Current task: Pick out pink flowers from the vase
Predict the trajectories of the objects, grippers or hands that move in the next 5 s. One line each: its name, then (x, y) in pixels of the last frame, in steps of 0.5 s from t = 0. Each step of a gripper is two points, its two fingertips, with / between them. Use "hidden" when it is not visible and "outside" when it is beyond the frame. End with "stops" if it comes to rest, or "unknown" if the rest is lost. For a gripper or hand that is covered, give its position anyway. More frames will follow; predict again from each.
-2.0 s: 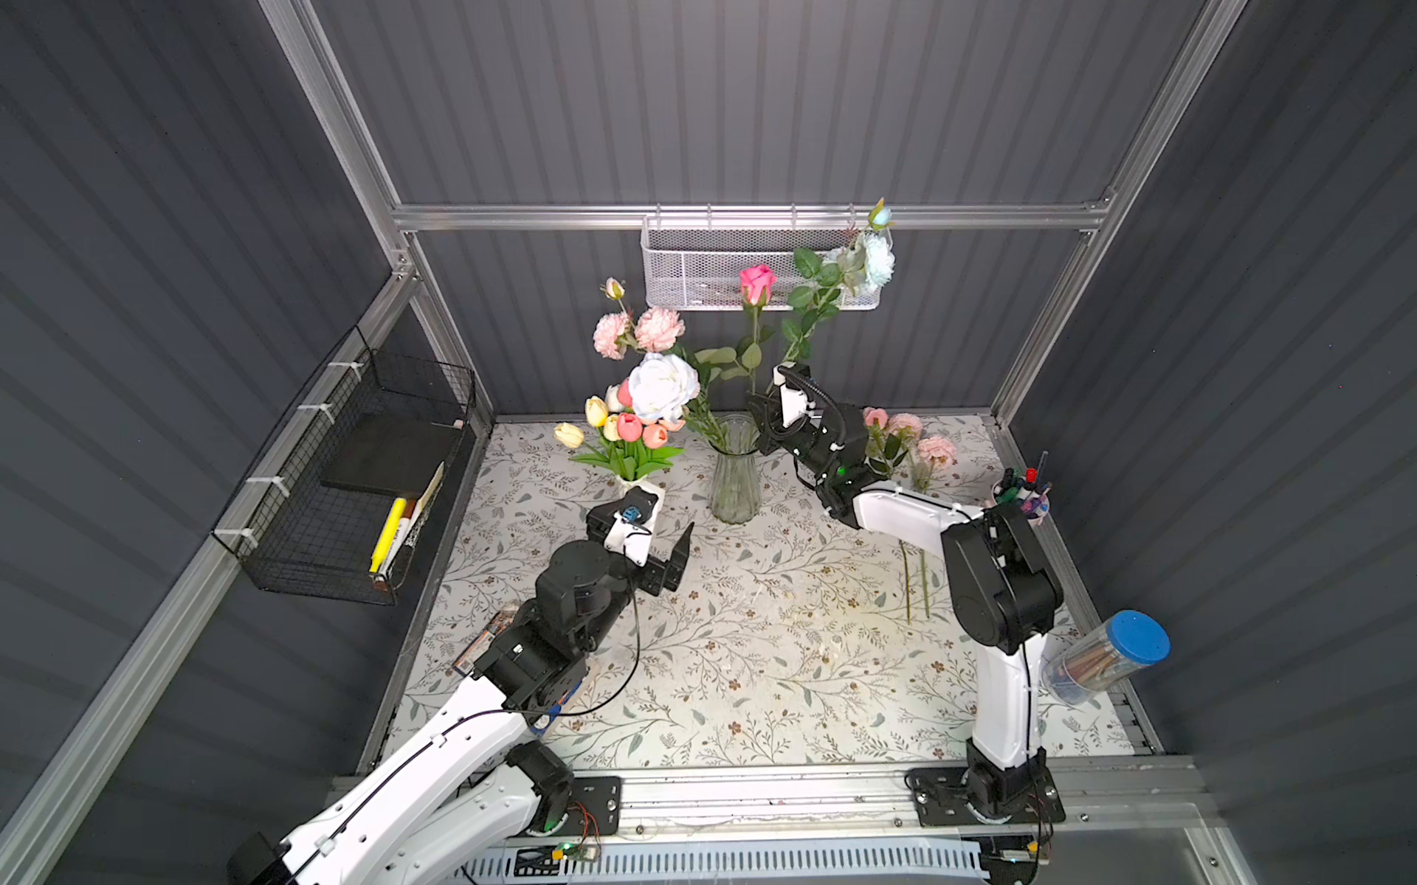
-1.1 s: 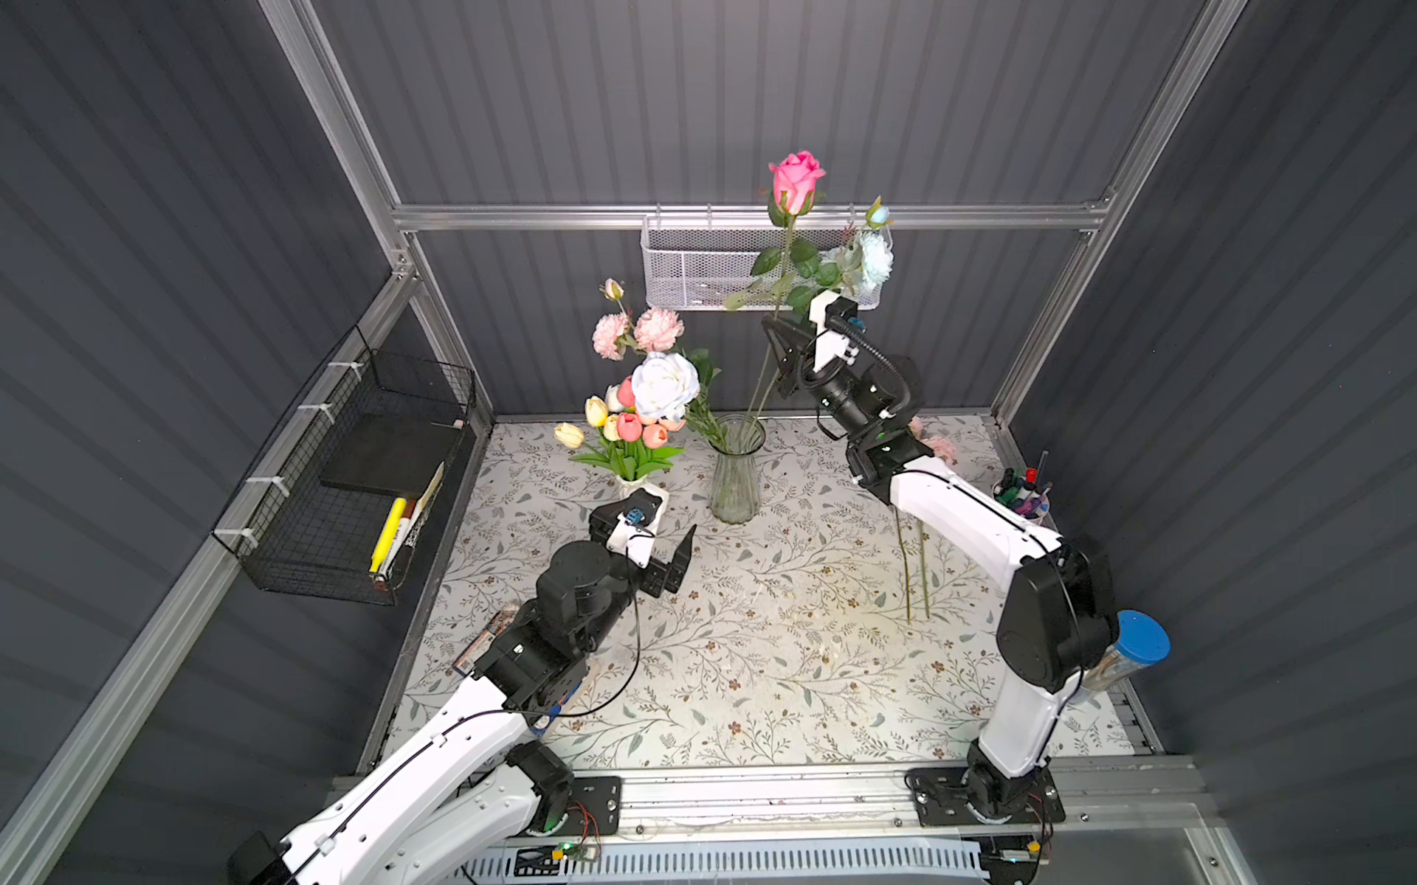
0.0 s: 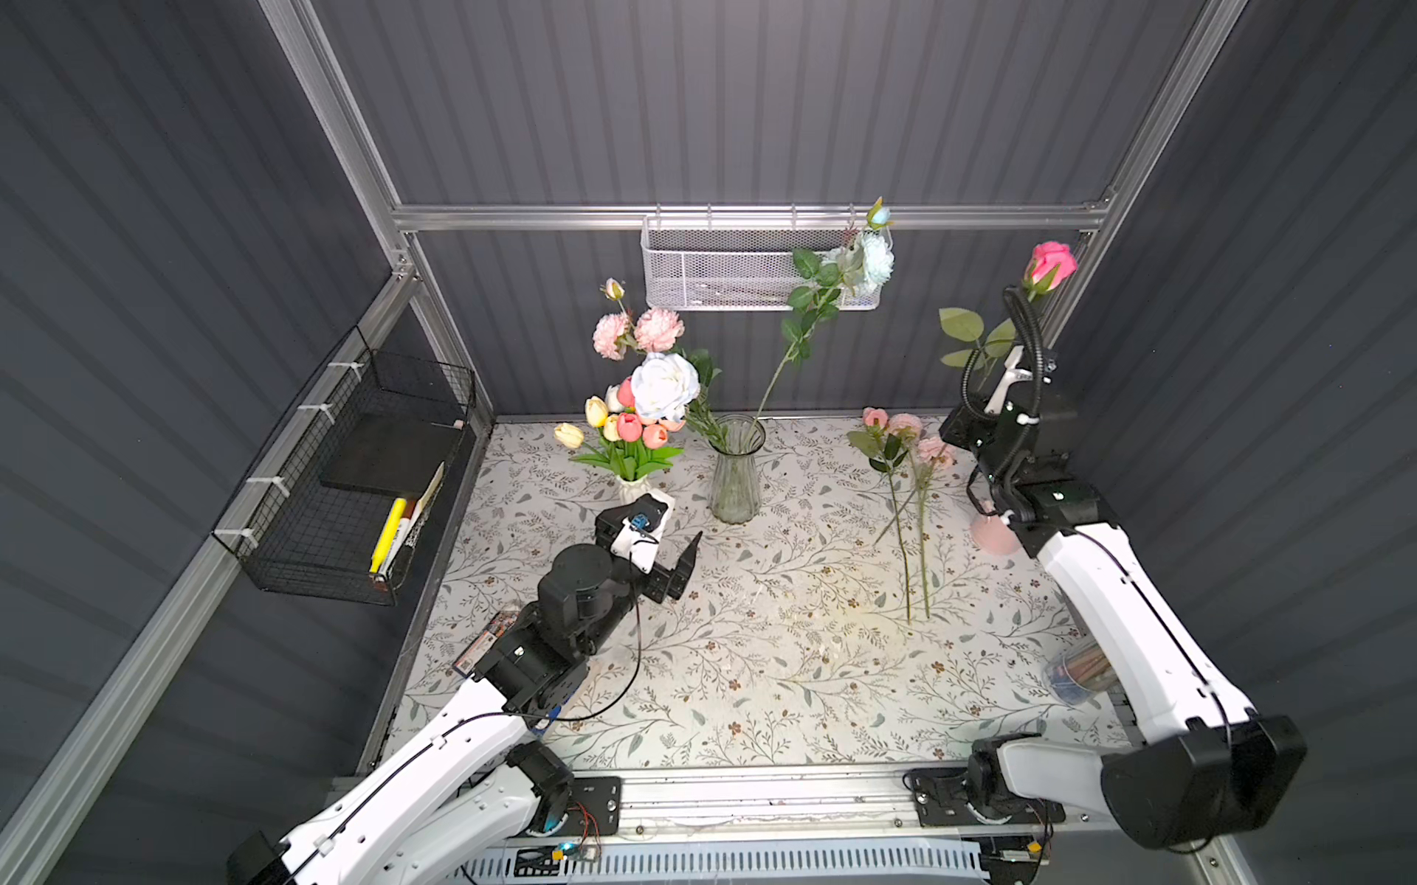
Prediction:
hot pink rose: (1007, 354) (900, 431) (870, 470) (864, 487) stops
robot's left gripper: (646, 502)/(698, 533) (652, 504)/(704, 538) (656, 505)/(706, 540) (657, 505)/(707, 540) (659, 506)/(709, 541) (660, 506)/(710, 542) (663, 507)/(712, 543) (686, 520)/(729, 560) (690, 526)/(733, 568) stops
robot's right gripper: (966, 396)/(967, 396) (887, 448)/(888, 448) (865, 477)/(865, 477) (867, 487)/(868, 487) (867, 487)/(875, 487) (863, 478)/(886, 477) (880, 452)/(905, 455) (831, 444)/(854, 440) (821, 424)/(841, 418) (819, 415)/(839, 408) (807, 402)/(827, 395)

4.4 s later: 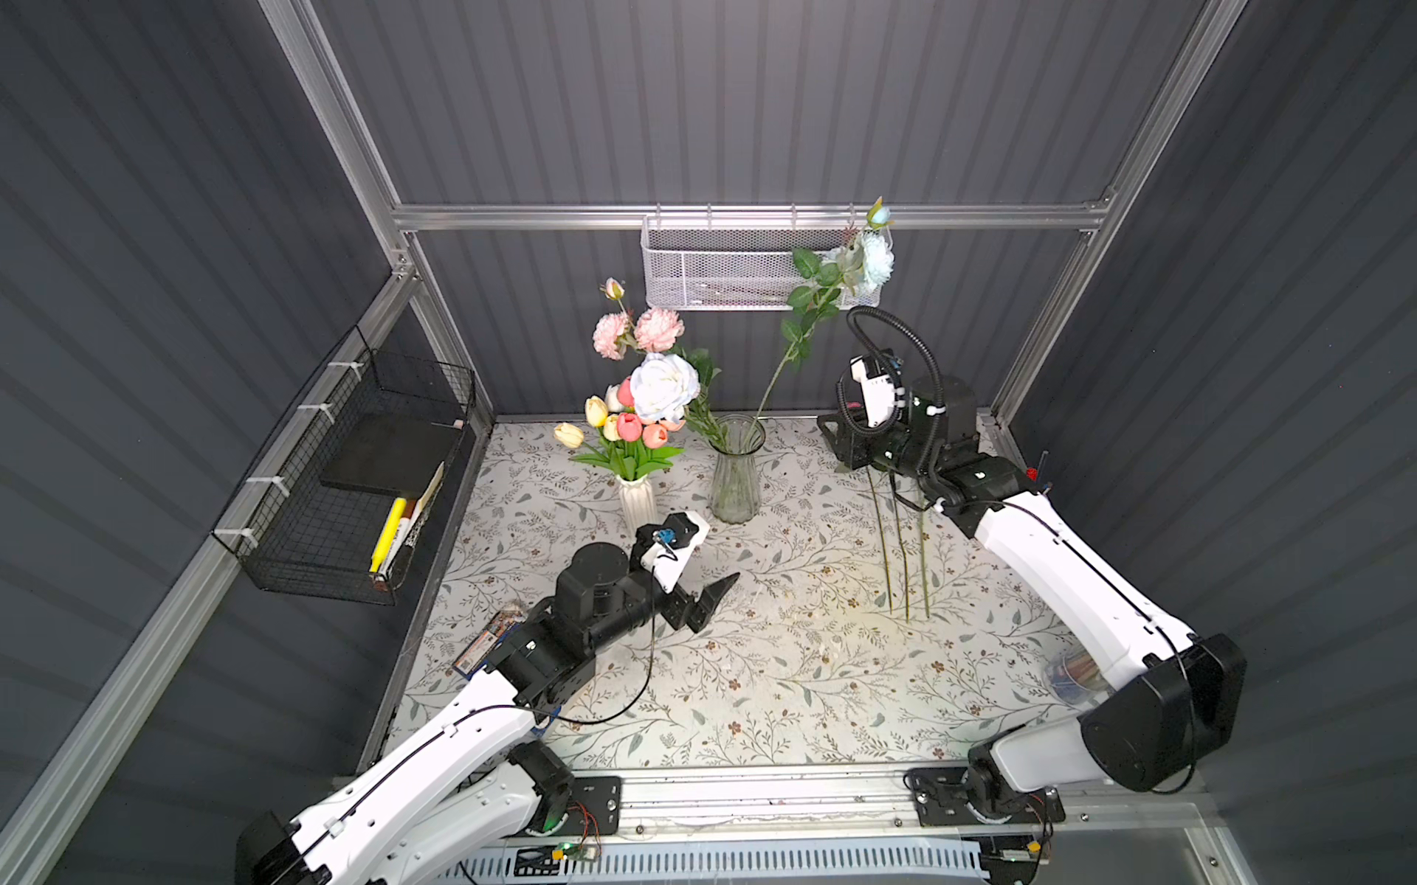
light pink carnation: (695, 420) (695, 420) (695, 420) (695, 420) (695, 420) (695, 420) (695, 420) (697, 417) (699, 408) (703, 384) (711, 364)
robot's right gripper: (819, 419)/(839, 412) (809, 409)/(828, 402) (800, 395)/(819, 387) (805, 396)/(823, 386) (763, 391)/(778, 379) (723, 399)/(736, 387) (702, 425)/(715, 411) (705, 419)/(712, 411) (710, 413)/(710, 413) (715, 385)/(715, 385) (724, 372)/(724, 372)

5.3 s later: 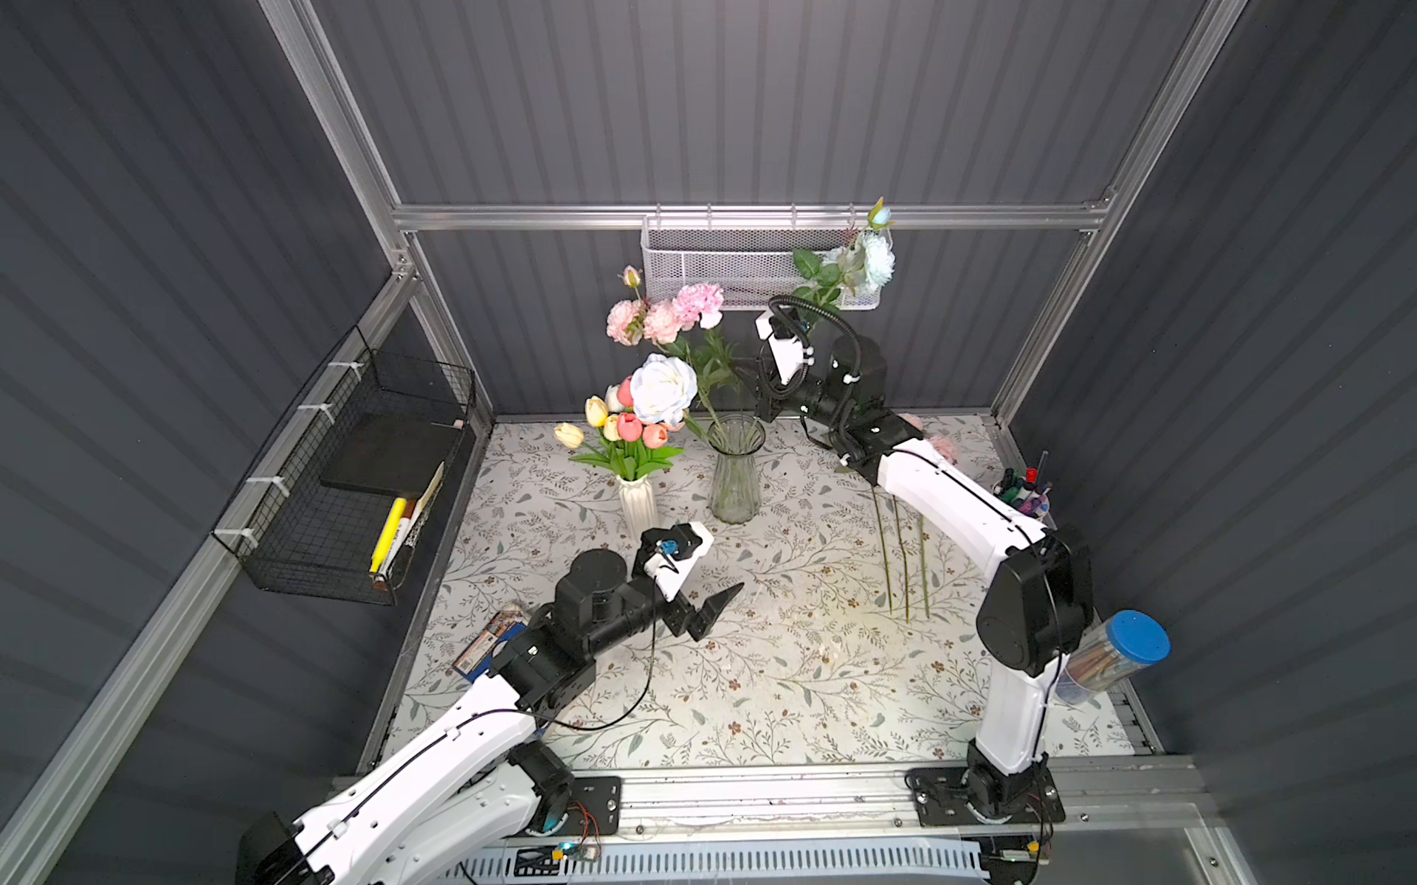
light pink carnation: (717, 354) (716, 345) (766, 389) (798, 408) (797, 415) (797, 438) (784, 436) (737, 455) (717, 481) stops
robot's left gripper: (701, 535)/(741, 584) (700, 534)/(740, 583) (695, 532)/(738, 578) (725, 470)/(777, 500) (730, 419)/(787, 446) (763, 423)/(800, 458) (783, 446)/(783, 446) (715, 449)/(716, 450) (702, 475)/(701, 476) (707, 460)/(706, 461) (709, 461)/(708, 461)
robot's right gripper: (730, 362)/(730, 362) (755, 312)/(755, 312) (780, 324)/(780, 324) (797, 334)/(797, 334) (807, 343)/(807, 343) (800, 370)/(800, 369) (796, 390)/(811, 377) (870, 397)/(898, 367) (805, 483)/(819, 447) (768, 536)/(772, 502) (763, 529)/(767, 508)

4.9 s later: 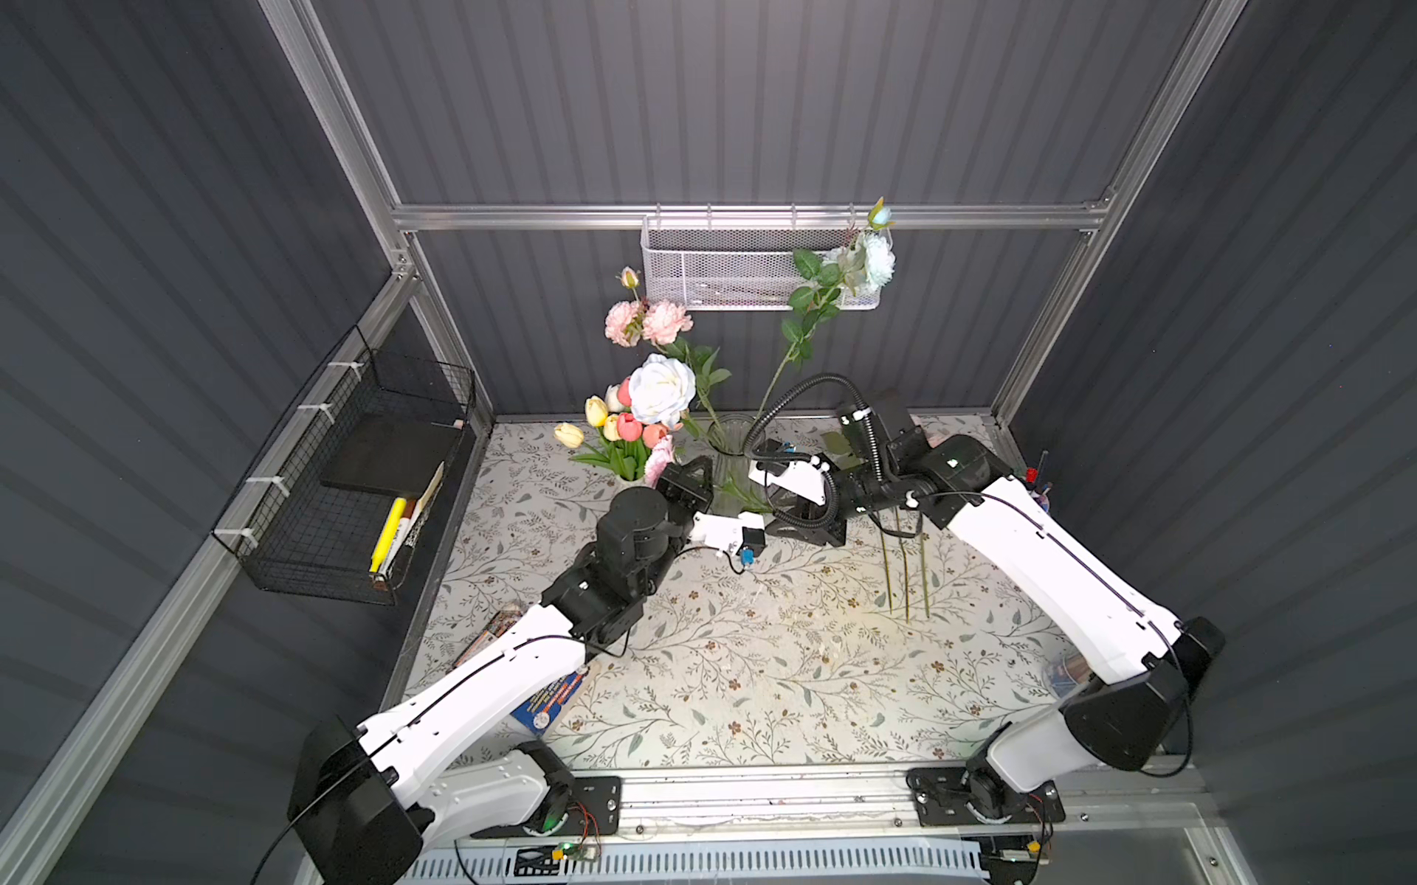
light pink carnation: (713, 489) (720, 487) (772, 470) (843, 448) (863, 444) (855, 456) (846, 472) (850, 476) stops
robot's left gripper: (708, 460)/(708, 460) (718, 452)/(706, 477) (693, 453)/(716, 508) (684, 498)/(736, 547) (684, 523)/(737, 558) (685, 533)/(736, 573) (683, 531)/(734, 572) (685, 531)/(736, 574) (681, 531)/(733, 574) (654, 532)/(710, 564) (631, 523)/(687, 540)
robot's right gripper: (766, 530)/(770, 505) (759, 517)/(759, 516) (794, 515)/(795, 514) (833, 490)/(834, 490) (851, 478)/(851, 478) (846, 467)/(847, 467) (839, 482)/(840, 482) (849, 487)/(868, 484) (850, 461)/(880, 459) (811, 467)/(839, 458) (766, 478)/(789, 462)

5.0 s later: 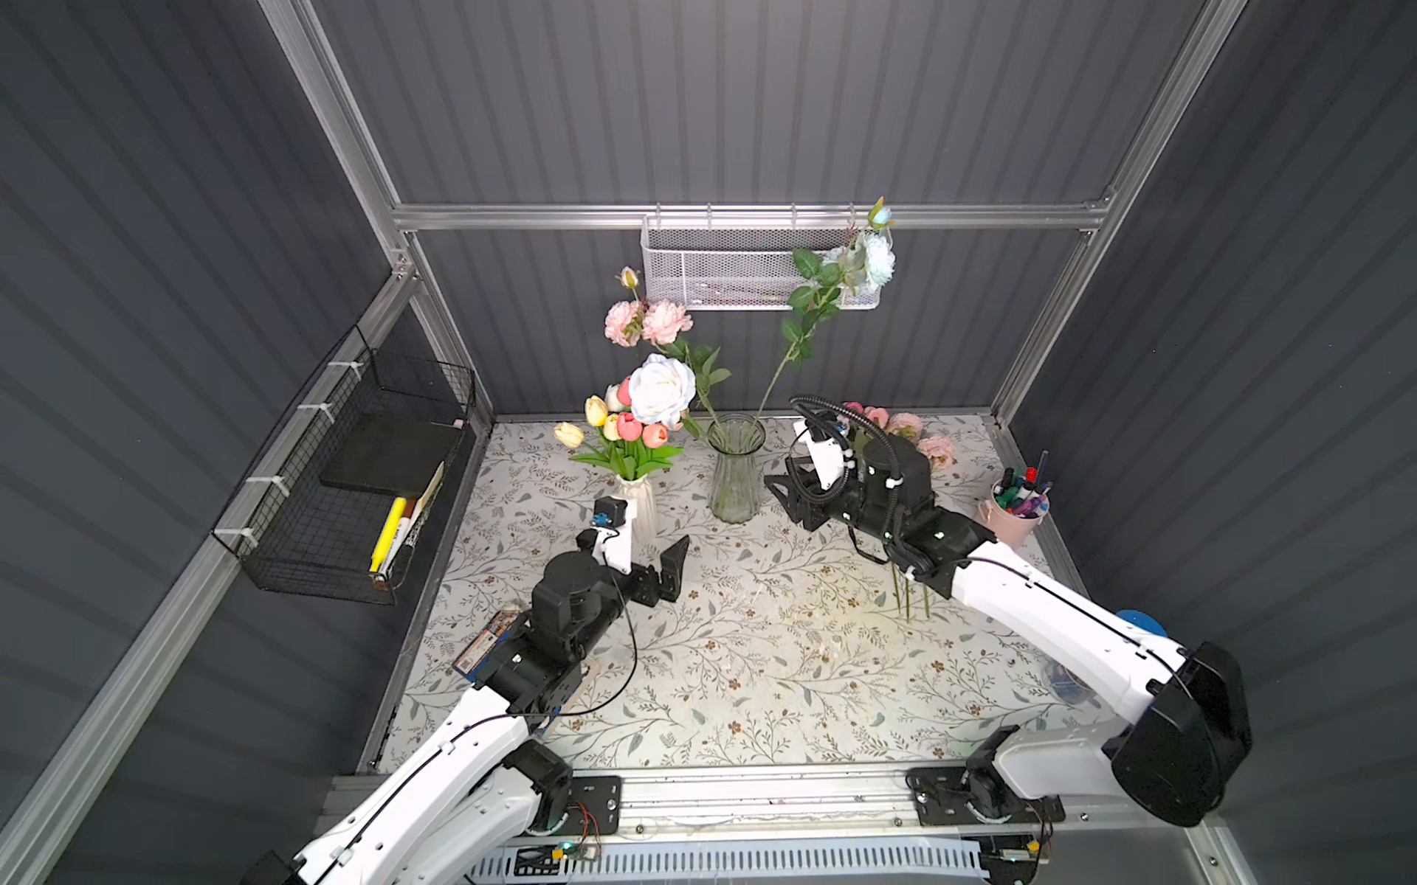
pale pink peony spray with bud: (677, 365) (677, 365) (677, 365) (677, 365) (677, 365) (677, 365) (689, 361) (693, 350) (697, 339) (703, 324) (711, 300)
robot's right gripper: (766, 478)/(789, 462) (757, 453)/(779, 438) (737, 416)/(756, 405) (716, 407)/(736, 396) (705, 417)/(725, 406) (704, 422)/(716, 415) (711, 419)/(712, 419) (714, 412)/(714, 412) (718, 405)/(719, 404) (722, 389)/(722, 388) (726, 374)/(726, 373)

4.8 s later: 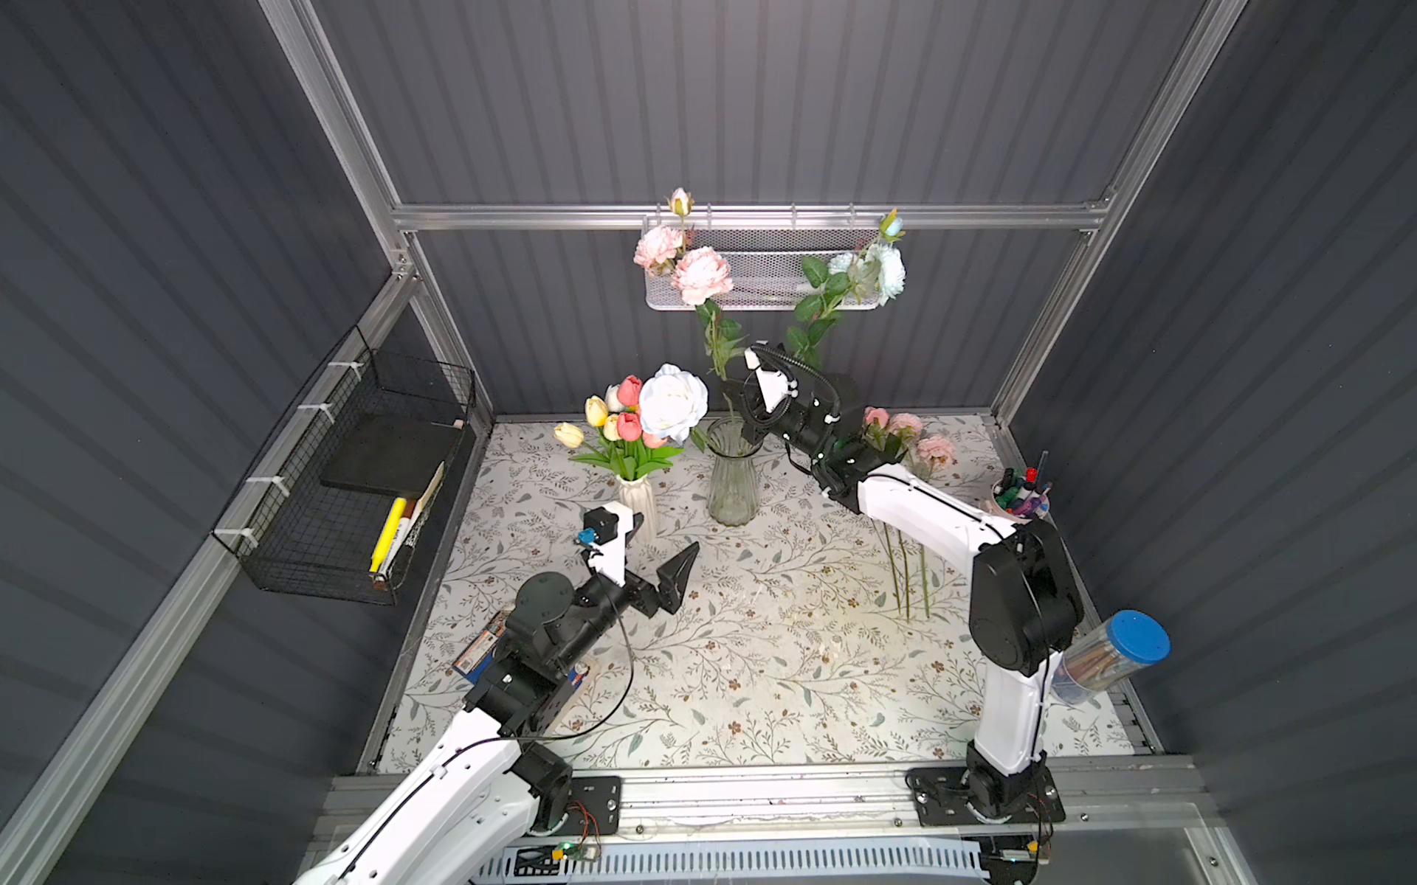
pale pink peony spray with bud: (706, 312) (717, 283) (742, 279) (772, 243) (804, 254) (899, 318) (898, 397) (862, 446) (850, 467) (844, 480) (847, 479)
robot's left gripper: (643, 516)/(695, 544) (644, 517)/(696, 544) (645, 517)/(696, 545) (644, 516)/(696, 544) (657, 493)/(709, 524) (672, 512)/(725, 549) (672, 515)/(725, 550) (685, 509)/(736, 545) stops
robot's right gripper: (723, 383)/(723, 382) (732, 361)/(733, 360) (748, 361)/(749, 361) (754, 335)/(755, 334) (801, 348)/(801, 347) (889, 420)/(890, 420) (899, 461)/(900, 461) (867, 482)/(868, 482) (852, 491)/(853, 491) (844, 503)/(848, 503) (842, 503)/(845, 503)

